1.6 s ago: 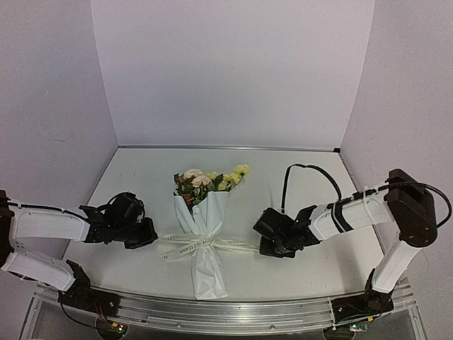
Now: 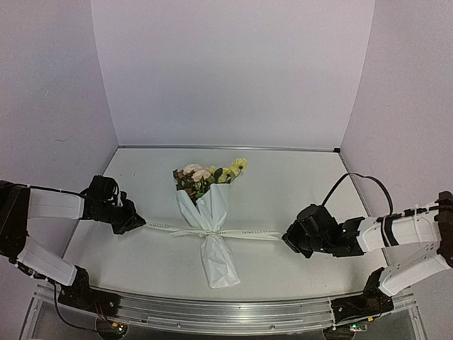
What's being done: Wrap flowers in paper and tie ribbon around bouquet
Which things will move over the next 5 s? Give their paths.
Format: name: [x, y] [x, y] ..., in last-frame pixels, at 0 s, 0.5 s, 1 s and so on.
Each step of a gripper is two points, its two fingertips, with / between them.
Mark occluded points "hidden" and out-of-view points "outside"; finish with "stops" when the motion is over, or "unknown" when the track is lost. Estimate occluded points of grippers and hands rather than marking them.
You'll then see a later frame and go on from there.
cream printed ribbon: [214, 232] [211, 223] [205, 223] [204, 226] [209, 228] [211, 230] stops
robot's left gripper: [142, 222]/[142, 222] [144, 209]/[144, 209] [147, 198]/[147, 198] [145, 200]/[146, 199] [145, 204]/[154, 199] [161, 219]/[169, 212] [168, 219]/[174, 213] [172, 217]/[175, 214] [174, 215]/[174, 214] stops
robot's right gripper: [286, 237]/[286, 237] [276, 227]/[276, 227] [267, 234]/[267, 234] [245, 259]/[254, 256] [234, 223]/[248, 220] [206, 216]/[217, 215] [227, 225]/[241, 224] [229, 224]/[240, 225] [225, 221]/[233, 221] [227, 226]/[235, 226] [228, 227]/[234, 226]

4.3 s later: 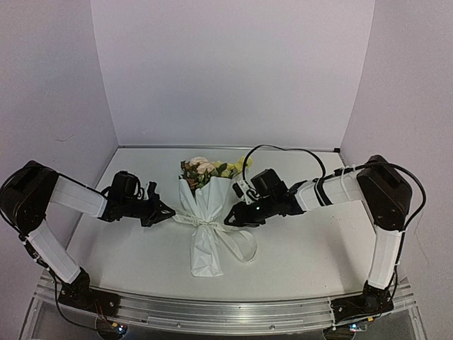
robot's left gripper: [174, 213]/[174, 213] [174, 214]/[174, 214] [174, 214]/[174, 214] [173, 218]/[173, 218] [170, 217]/[170, 217] [162, 223]/[162, 223] [155, 228]/[155, 228] [145, 232]/[145, 232] [140, 233]/[140, 233] [133, 228]/[139, 224] [128, 205]/[147, 194]
robot's right gripper: [225, 223]/[233, 223] [228, 226]/[234, 226] [229, 229]/[233, 229] [236, 229]/[236, 229] [247, 226]/[247, 226] [258, 223]/[258, 223] [266, 226]/[266, 226] [270, 225]/[270, 225] [274, 225]/[274, 225] [271, 219]/[279, 220] [263, 208]/[290, 213]

